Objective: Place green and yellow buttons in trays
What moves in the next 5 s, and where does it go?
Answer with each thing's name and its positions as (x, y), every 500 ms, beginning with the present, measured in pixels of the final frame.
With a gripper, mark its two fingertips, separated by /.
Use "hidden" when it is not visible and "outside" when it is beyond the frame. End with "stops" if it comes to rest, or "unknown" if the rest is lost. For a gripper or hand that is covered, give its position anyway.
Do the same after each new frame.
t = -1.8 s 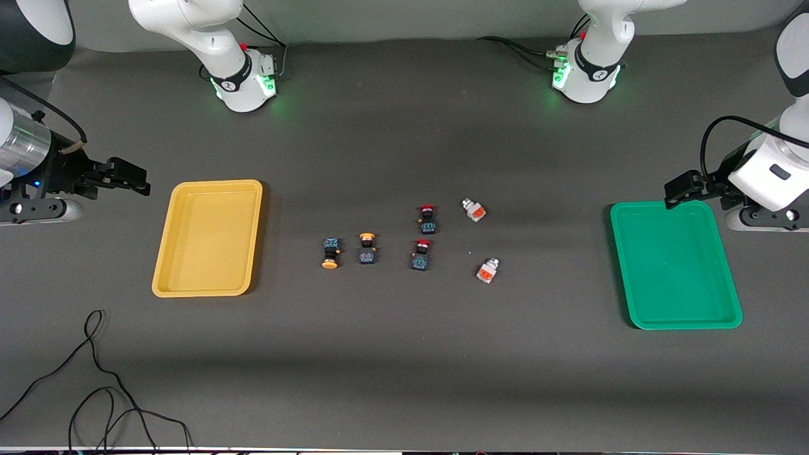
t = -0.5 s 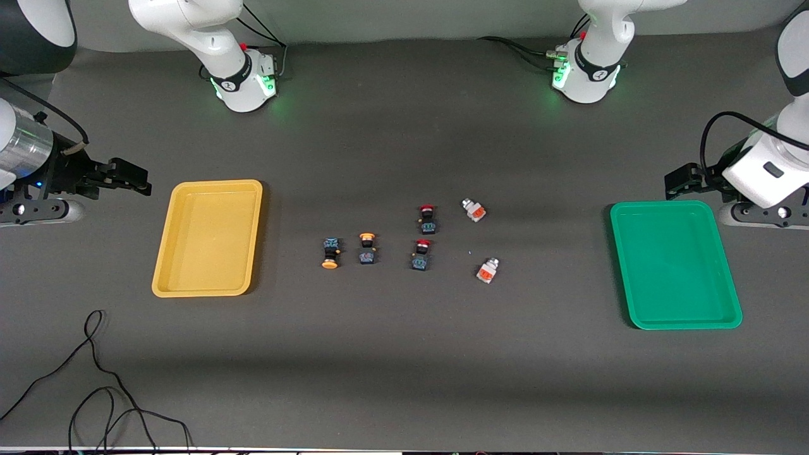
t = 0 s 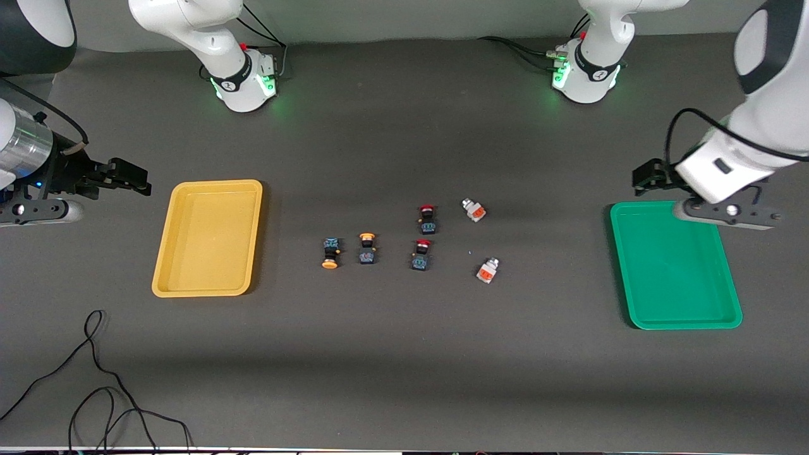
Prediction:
black button with yellow cap: (331, 253) (331, 253) (331, 253) (331, 253) (331, 253) (331, 253) (331, 253) (331, 254) (291, 237) (203, 215) (201, 221)
white and orange button: (474, 210) (474, 210) (474, 210) (474, 210) (474, 210) hidden hidden hidden hidden (676, 207) (658, 245)
robot's left gripper: (639, 192)/(690, 198) (537, 183)/(580, 176) (458, 162)/(493, 146) (463, 183)/(495, 168) (462, 207)/(490, 193) (464, 218)/(490, 204) (468, 218)/(484, 209) (472, 221)/(484, 214) (526, 197)/(543, 191) (665, 217)/(684, 217) (649, 258)/(666, 258)
robot's right gripper: (100, 194)/(148, 191) (103, 192)/(151, 189) (173, 195)/(218, 194) (264, 229)/(303, 231) (295, 249)/(329, 251) (310, 257)/(342, 259) (316, 258)/(346, 261) (325, 260)/(336, 261) (288, 243)/(301, 245) (199, 225)/(213, 226) (187, 227)/(199, 227)

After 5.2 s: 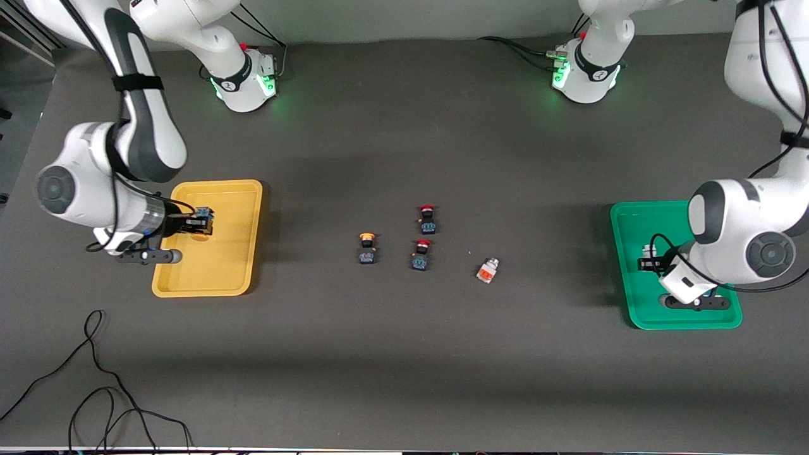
black button with yellow cap: (201, 224) (216, 231) (226, 236) stops
black button with yellow cap: (367, 248) (367, 248) (367, 248) (367, 248) (367, 248) (367, 248) (367, 248) (367, 248) (360, 248) (351, 249) (336, 248)
white and orange button: (488, 270) (488, 270) (488, 270) (488, 270) (488, 270) hidden hidden hidden hidden hidden (642, 235)
robot's left gripper: (642, 266)/(658, 266) (634, 264)/(654, 264) (649, 260)/(686, 258) (610, 253)/(653, 253) (508, 247)/(547, 256) (477, 250)/(509, 267) (473, 262)/(503, 278) (474, 267)/(499, 281) (480, 273)/(493, 279) (530, 260)/(547, 264) (634, 245)/(653, 245)
robot's right gripper: (197, 231)/(209, 231) (211, 237)/(222, 237) (221, 243)/(233, 242) (208, 243)/(238, 241) (179, 235)/(211, 234) (240, 230)/(276, 237) (310, 240)/(345, 249) (347, 241)/(380, 247) (350, 249)/(380, 254) (361, 254)/(374, 256) (327, 253)/(342, 256)

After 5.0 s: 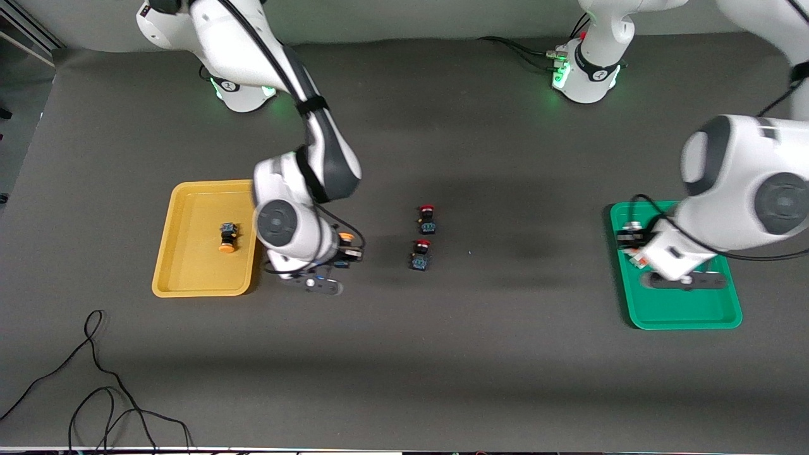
black button with yellow cap: (344, 249) (253, 236) (185, 240) (173, 247) (192, 252) (197, 254) stops
white and orange button: (633, 235) (715, 239) (697, 251) (684, 255) stops
robot's left gripper: (625, 245)/(644, 245) (714, 245)/(732, 244) (683, 258)/(698, 258) (678, 262)/(701, 260) (693, 266)/(729, 263) (726, 239)/(775, 240) (704, 221)/(758, 226) (665, 204)/(719, 207) (662, 204)/(716, 206) (670, 205)/(724, 206) (674, 203)/(728, 203)
robot's right gripper: (333, 254)/(349, 257) (242, 240)/(259, 242) (177, 245)/(193, 244) (162, 253)/(178, 251) (187, 257)/(201, 256) (193, 258)/(206, 257) (191, 255)/(206, 254) (168, 254)/(198, 253) (109, 243)/(141, 240) (61, 199)/(96, 201) (89, 188)/(131, 193)

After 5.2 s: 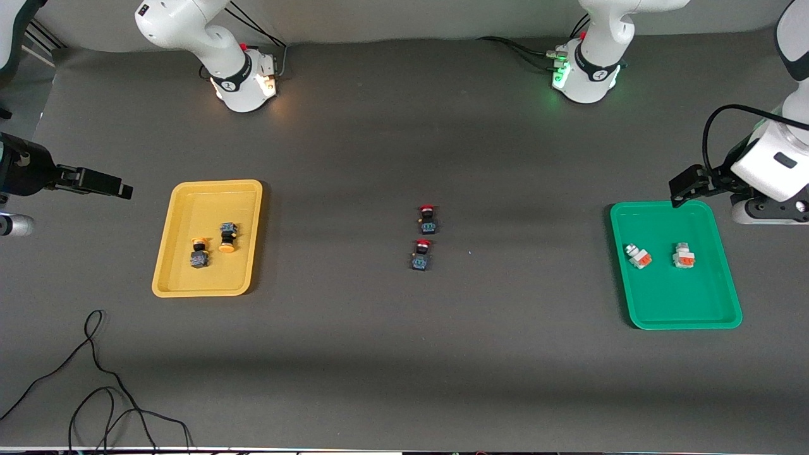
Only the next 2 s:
robot's right gripper: (87, 188)/(130, 193) (90, 194)/(132, 198) (65, 192)/(112, 192) (76, 180)/(124, 177) (90, 179)/(139, 174)

